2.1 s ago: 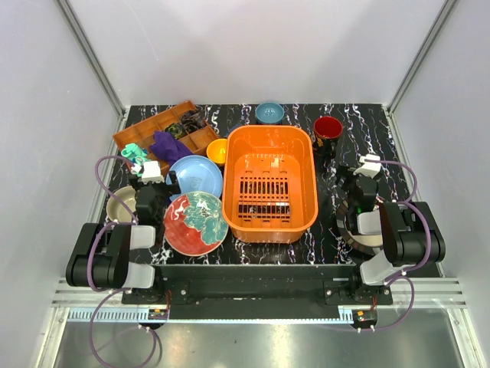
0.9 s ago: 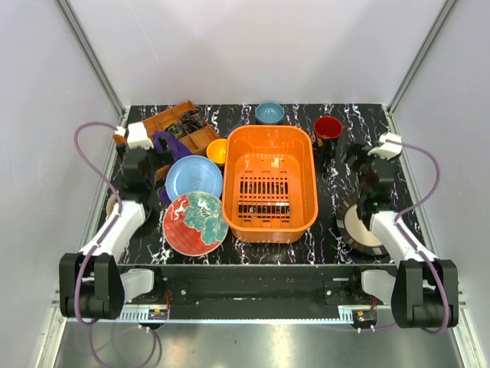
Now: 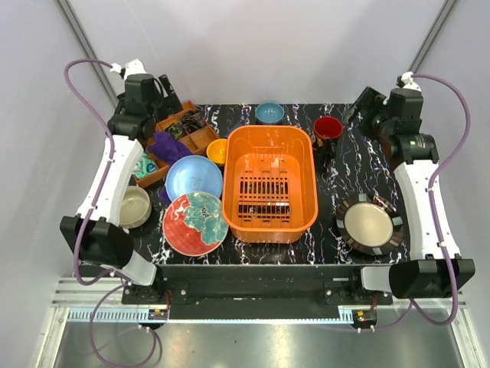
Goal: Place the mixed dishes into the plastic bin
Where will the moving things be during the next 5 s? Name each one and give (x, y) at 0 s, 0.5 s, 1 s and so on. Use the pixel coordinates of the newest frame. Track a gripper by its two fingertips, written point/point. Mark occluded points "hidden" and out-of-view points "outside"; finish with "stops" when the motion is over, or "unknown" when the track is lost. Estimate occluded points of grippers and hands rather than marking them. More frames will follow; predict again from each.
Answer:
red and teal floral plate: (195, 224) (195, 224) (195, 224) (195, 224) (195, 224) (195, 224) (195, 224) (198, 223) (208, 221) (215, 217) (205, 218)
orange plastic bin: (269, 183) (269, 183) (269, 183) (269, 183) (269, 183) (269, 183) (269, 183) (272, 183) (279, 182) (284, 182) (284, 182)
robot's left gripper: (149, 114)/(175, 102) (154, 119)/(180, 106) (155, 132)/(180, 118) (143, 202)/(169, 186) (147, 224)/(172, 209) (157, 236)/(179, 219) (161, 236)/(181, 219) (169, 235)/(187, 220) (181, 229)/(190, 222) (190, 219)/(190, 219) (179, 219)/(180, 219)
robot's right gripper: (345, 114)/(368, 128) (344, 137)/(366, 154) (334, 150)/(356, 167) (330, 138)/(351, 154) (318, 144)/(340, 158) (313, 145)/(336, 158) (307, 144)/(330, 157) (301, 136)/(324, 149) (295, 138)/(318, 151) (293, 139)/(316, 152) (292, 142)/(314, 155)

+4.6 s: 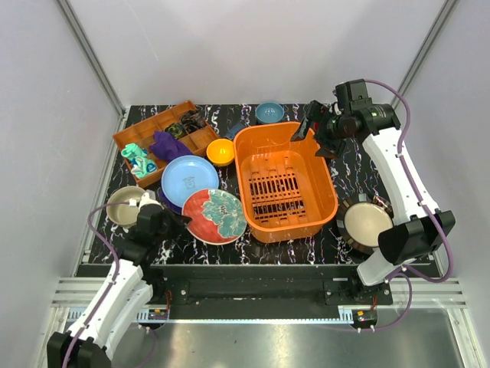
red and teal floral plate: (214, 217) (201, 219) (197, 209) (193, 178) (197, 143) (220, 127) (241, 130) (248, 139) (260, 143) (268, 164) (276, 183)
robot's left gripper: (188, 219)/(189, 219) (174, 219)/(175, 218) (171, 210)/(172, 210) (165, 177)/(166, 177) (166, 136)/(166, 135) (192, 121)/(192, 121) (211, 120)/(211, 120) (223, 128)/(224, 128) (239, 126)/(239, 126) (248, 144)/(249, 144) (262, 161)/(263, 161)
robot's right gripper: (292, 140)/(315, 153) (291, 141)/(314, 154) (291, 142)/(313, 155) (291, 142)/(313, 155) (290, 126)/(312, 139) (282, 124)/(301, 138) (289, 122)/(309, 136) (299, 111)/(320, 126) (307, 110)/(328, 126) (308, 111)/(329, 127) (312, 117)/(333, 132)

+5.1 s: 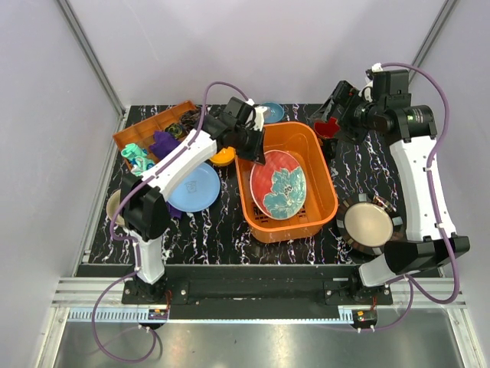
red and teal floral plate: (278, 185) (281, 194) (284, 201) (287, 203) (290, 204) stops
orange plastic bin: (284, 182) (284, 182) (285, 182) (286, 184) (287, 185) stops
robot's left gripper: (264, 162)/(264, 162) (270, 176)/(270, 176) (273, 181)/(273, 181) (276, 183)/(276, 184) (277, 184)/(278, 184) (281, 186)/(281, 186) (282, 187)/(283, 187) (284, 185)/(284, 186) (284, 183)/(286, 184) (279, 183)/(285, 187) (275, 181)/(286, 187)
robot's right gripper: (313, 119)/(334, 134) (315, 123)/(337, 138) (315, 127)/(337, 142) (315, 127)/(337, 142) (316, 132)/(338, 146) (316, 141)/(340, 154) (316, 147)/(339, 160) (316, 151)/(340, 165) stops

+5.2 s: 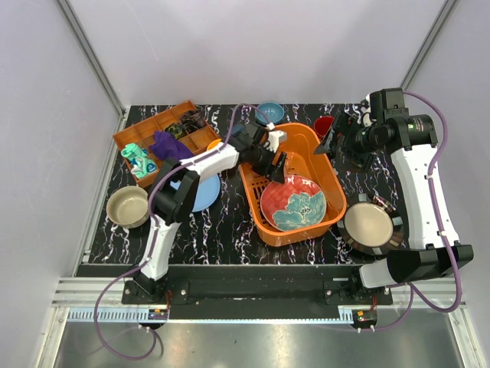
light blue plate: (191, 186) (191, 186) (191, 186) (191, 186) (191, 186) (191, 186) (191, 186) (191, 186) (195, 185) (195, 180) (199, 160)
robot's left gripper: (270, 175)/(283, 182) (264, 152)/(282, 157) (244, 143)/(267, 147) (191, 168)/(214, 160) (173, 175)/(195, 166) (166, 186)/(188, 179) (157, 185)/(177, 178) (161, 188)/(175, 183) (167, 187)/(171, 185) (170, 185)/(171, 185) (164, 165)/(165, 165)
robot's right gripper: (316, 152)/(340, 167) (316, 150)/(339, 164) (316, 142)/(340, 156) (307, 122)/(330, 135) (305, 129)/(328, 142) (305, 131)/(328, 144) (306, 134)/(330, 148) (309, 140)/(333, 154) (310, 140)/(334, 153) (309, 142)/(333, 155) (306, 139)/(330, 154)

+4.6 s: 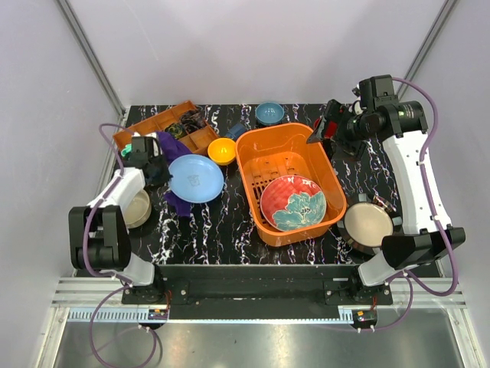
light blue plate: (195, 179) (201, 153) (206, 127) (267, 152) (284, 178) (291, 196) (292, 205) stops
robot's left gripper: (169, 179)/(169, 178) (163, 168)/(164, 167) (176, 131)/(176, 131) (238, 139)/(238, 139) (258, 174)/(258, 174) (267, 181)/(267, 181) (269, 191)/(270, 191) (268, 181)/(277, 184) (216, 145)/(228, 145) (184, 155)/(196, 153) (216, 132)/(230, 132)
robot's right gripper: (309, 142)/(332, 156) (306, 139)/(329, 153) (314, 127)/(338, 142) (331, 123)/(355, 141) (332, 129)/(356, 146) (331, 131)/(356, 148) (331, 132)/(356, 149) (328, 137)/(352, 154) (327, 135)/(350, 152) (323, 131)/(345, 148) (329, 135)/(350, 154)

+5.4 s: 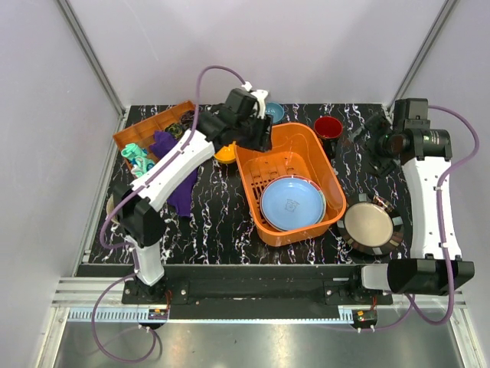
robot's left gripper: (256, 144)/(270, 147) (276, 145)/(290, 149) (287, 157)/(300, 160) (288, 163)/(301, 166) (288, 164)/(301, 166) (286, 168)/(300, 170) (285, 170)/(298, 172) (282, 169)/(295, 171) (280, 168)/(293, 170) (278, 166)/(291, 168) (274, 166)/(287, 167)
robot's right gripper: (345, 145)/(364, 168) (363, 167)/(377, 193) (377, 193)/(392, 218) (382, 220)/(395, 245) (383, 225)/(395, 249) (387, 228)/(399, 251) (385, 231)/(396, 253) (384, 229)/(395, 251) (383, 227)/(396, 248) (370, 212)/(384, 232) (359, 202)/(375, 220)

